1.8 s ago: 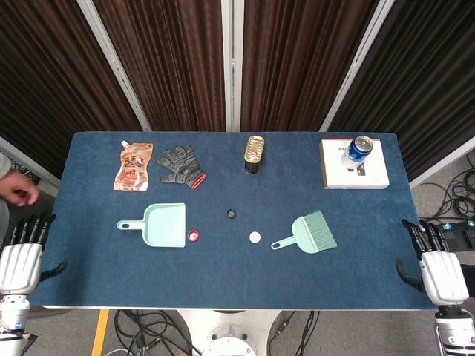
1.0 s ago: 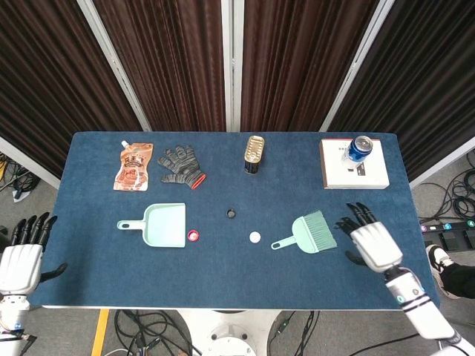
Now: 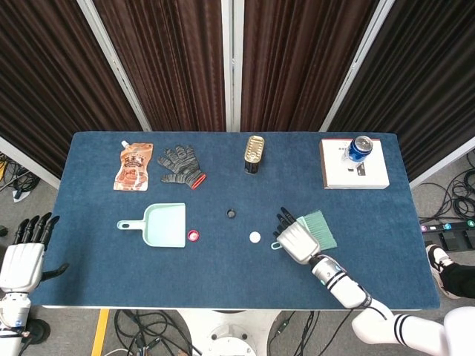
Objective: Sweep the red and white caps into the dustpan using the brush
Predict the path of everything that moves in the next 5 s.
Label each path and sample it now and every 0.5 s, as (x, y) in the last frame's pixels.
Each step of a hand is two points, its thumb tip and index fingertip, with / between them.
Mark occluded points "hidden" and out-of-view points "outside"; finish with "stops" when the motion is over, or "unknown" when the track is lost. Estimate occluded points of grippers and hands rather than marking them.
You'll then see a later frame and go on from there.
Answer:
mint green dustpan: (158, 225) (158, 225) (158, 225) (158, 225) (158, 225) (158, 225) (158, 225) (158, 225) (160, 225) (168, 222) (174, 224)
mint green hand brush: (310, 233) (310, 233) (310, 233) (313, 228) (320, 219) (333, 204) (334, 209) (332, 212) (316, 220) (278, 228) (255, 231)
left robot hand: (68, 264)/(59, 217) (68, 265)/(58, 217) (67, 266)/(57, 218) (77, 258)/(73, 209) (92, 248)/(94, 201) (120, 234)/(132, 201) (127, 234)/(136, 206) (129, 234)/(137, 208) (131, 232)/(140, 208) (139, 229)/(149, 204) (145, 229)/(157, 205)
right robot hand: (279, 245)/(273, 233) (278, 245)/(272, 234) (278, 246)/(272, 234) (287, 240)/(279, 226) (299, 229)/(290, 213) (318, 210)/(312, 189) (318, 214)/(311, 193) (317, 217)/(310, 195) (303, 224)/(295, 202) (266, 233)/(257, 214) (242, 237)/(232, 218)

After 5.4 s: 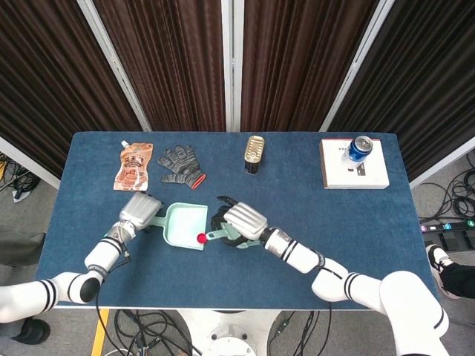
mint green dustpan: (179, 225) (182, 226) (181, 226) (182, 228) (189, 232) (196, 235) (205, 237) (213, 236) stops
mint green hand brush: (236, 233) (237, 231) (230, 229) (226, 232) (236, 238) (239, 241) (227, 239) (221, 237) (236, 229) (270, 227) (300, 229)
red bottle cap: (202, 238) (206, 241) (206, 241) (207, 242) (212, 245) (219, 247) (222, 248) hidden (220, 241) stops
white bottle cap: hidden (235, 248) (235, 248) (235, 248) (235, 248) (235, 248) hidden hidden (223, 251) stops
left robot hand: (150, 229)/(163, 205) (154, 229)/(166, 206) (153, 230)/(165, 206) (153, 232)/(166, 209) (159, 235)/(173, 212) (167, 236)/(180, 214) (176, 237)/(189, 215) (185, 237)/(198, 214) (185, 237)/(199, 213) (172, 227)/(183, 200) (140, 215)/(146, 183)
right robot hand: (223, 240)/(213, 222) (226, 238)/(215, 221) (217, 235)/(208, 222) (214, 238)/(205, 227) (225, 244)/(217, 232) (226, 244)/(221, 231) (214, 241)/(210, 228) (209, 239)/(206, 226) (224, 232)/(220, 219) (260, 233)/(251, 218) (302, 238)/(288, 216)

